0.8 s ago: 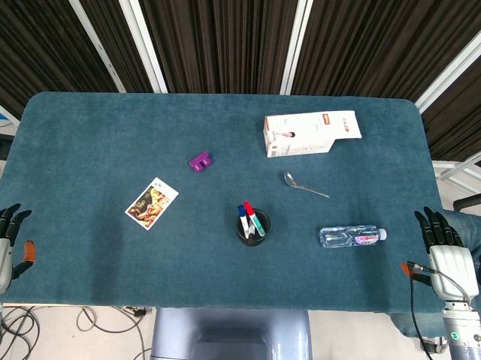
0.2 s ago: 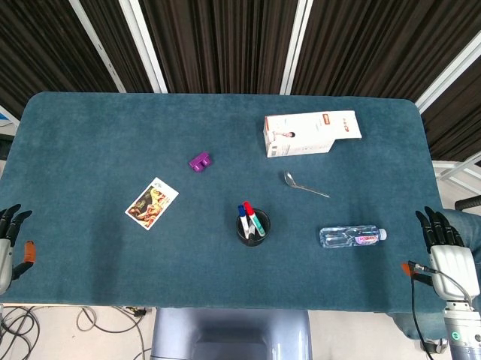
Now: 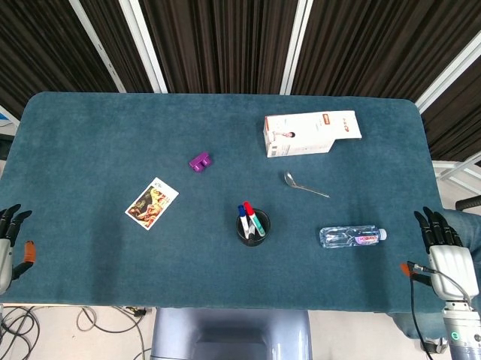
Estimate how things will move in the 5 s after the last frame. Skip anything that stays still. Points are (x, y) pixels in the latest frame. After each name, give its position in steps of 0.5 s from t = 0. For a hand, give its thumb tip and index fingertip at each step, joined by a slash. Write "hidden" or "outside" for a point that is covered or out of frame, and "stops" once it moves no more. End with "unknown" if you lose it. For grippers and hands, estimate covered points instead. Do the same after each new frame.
right robot hand: (401, 265)/(415, 212) (381, 265)/(391, 210) (348, 263)/(350, 209) (304, 256)/(298, 214) (282, 244)/(276, 219) (268, 245)/(262, 223) (257, 247)/(253, 229) (252, 245)/(251, 231) (250, 244)/(250, 232) (250, 243)/(250, 232) (253, 234)/(253, 227)

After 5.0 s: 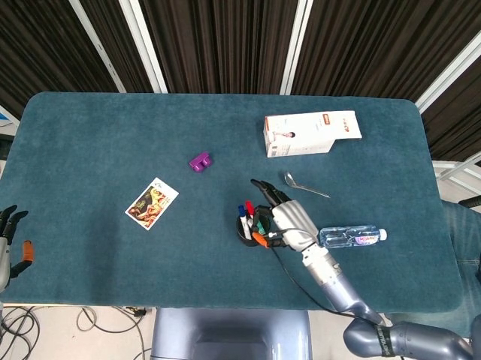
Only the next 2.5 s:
white marker with black cap: (255, 229) (280, 196) (299, 194) (311, 196) (291, 216) (287, 220)
right robot hand: (253, 234)/(253, 227) (271, 199)/(273, 191) (287, 195)/(289, 187) (300, 195)/(301, 188) (313, 207)/(312, 165) (354, 219)/(359, 167)

